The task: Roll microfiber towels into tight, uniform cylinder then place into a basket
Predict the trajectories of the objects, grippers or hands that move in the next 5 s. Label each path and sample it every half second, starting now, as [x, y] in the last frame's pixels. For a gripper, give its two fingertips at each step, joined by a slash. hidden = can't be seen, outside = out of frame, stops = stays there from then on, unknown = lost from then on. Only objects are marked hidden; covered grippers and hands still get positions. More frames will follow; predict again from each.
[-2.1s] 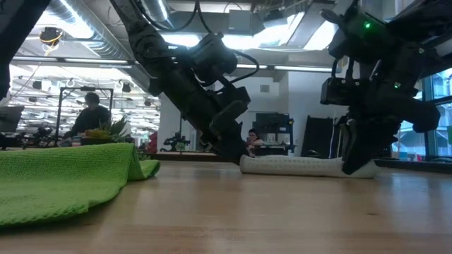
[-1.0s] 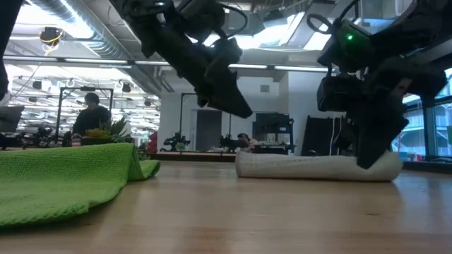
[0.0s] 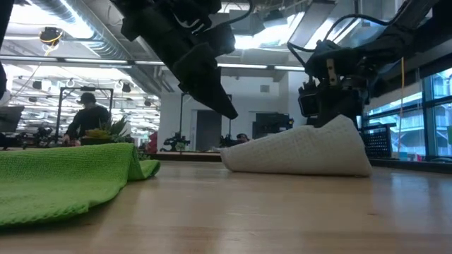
white waffle-weave towel: [302, 150] [308, 152] [313, 154] [311, 154] [311, 154] [312, 155] [314, 155] [311, 157] [308, 159] [309, 154] [319, 143]
robot's left gripper: [235, 116]/[235, 116] [234, 117]/[234, 117] [231, 119]/[231, 118] [230, 135]/[227, 135] [218, 149]/[216, 151] [222, 154]/[220, 155] [223, 166]/[223, 167] [228, 163]/[229, 163] [224, 168]/[224, 168] [220, 144]/[220, 144] [206, 139]/[206, 139]
robot's right gripper: [317, 129]/[317, 131] [316, 112]/[315, 114] [337, 131]/[336, 133] [331, 133]/[331, 135] [330, 134]/[330, 136] [330, 134]/[329, 136] [329, 135]/[329, 137] [324, 137]/[324, 139] [320, 144]/[320, 145] [342, 139]/[342, 141] [357, 111]/[356, 113]

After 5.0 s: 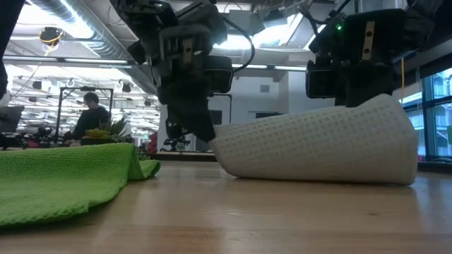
white waffle-weave towel: [319, 143] [313, 148] [307, 154] [306, 158] [309, 162] [313, 164] [314, 163] [315, 159] [318, 159] [323, 159] [323, 159]
robot's left gripper: [206, 139]/[206, 139] [219, 121]/[219, 121] [219, 123]/[219, 123] [229, 131]/[229, 131] [240, 156]/[240, 156] [241, 175]/[241, 175] [239, 176]/[239, 176] [239, 177]/[239, 177] [241, 176]/[243, 175] [248, 172]/[250, 171] [247, 172]/[248, 172]
robot's right gripper: [357, 111]/[356, 113] [350, 131]/[350, 133] [341, 151]/[341, 153] [343, 168]/[344, 170] [342, 169]/[343, 171] [343, 168]/[344, 170] [339, 162]/[344, 173] [328, 129]/[333, 142] [327, 88]/[326, 101] [339, 83]/[333, 96] [340, 84]/[333, 96]

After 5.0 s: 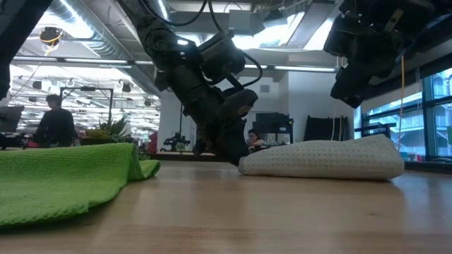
robot's right gripper: [340, 84]/[333, 96] [334, 90]/[328, 101] [334, 90]/[328, 101] [325, 93]/[321, 102] [323, 106]/[313, 126] [320, 142]/[310, 156] [319, 174]/[309, 180] [320, 184]/[309, 182] [321, 188]/[312, 186] [315, 187]/[312, 186] [312, 186]/[312, 187]

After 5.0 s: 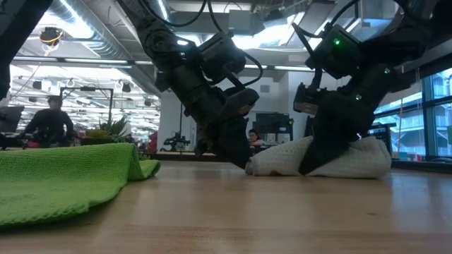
white waffle-weave towel: [319, 158] [319, 158] [319, 157] [331, 156] [351, 131] [387, 112] [428, 109] [451, 105] hidden hidden hidden
robot's left gripper: [251, 169]/[254, 167] [254, 167]/[256, 165] [257, 149]/[260, 145] [240, 109]/[242, 105] [214, 71]/[216, 68] [209, 64]/[211, 61] stops
robot's right gripper: [312, 186]/[312, 187] [311, 185]/[310, 186] [311, 185]/[311, 186] [311, 183]/[310, 183] [330, 144]/[330, 145] [371, 96]/[372, 98] outside outside outside outside outside

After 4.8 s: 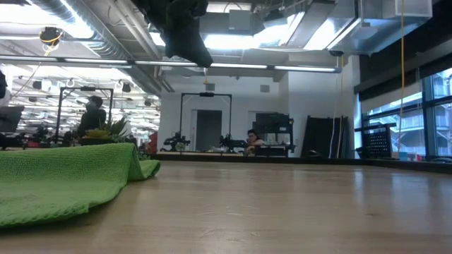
teal plastic basket: hidden hidden hidden hidden hidden hidden [451, 143] [451, 143] [450, 147] [448, 152] [445, 138]

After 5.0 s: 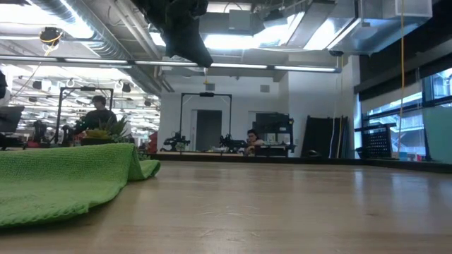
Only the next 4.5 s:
teal plastic basket: [445, 138] [444, 148] [444, 156] stops

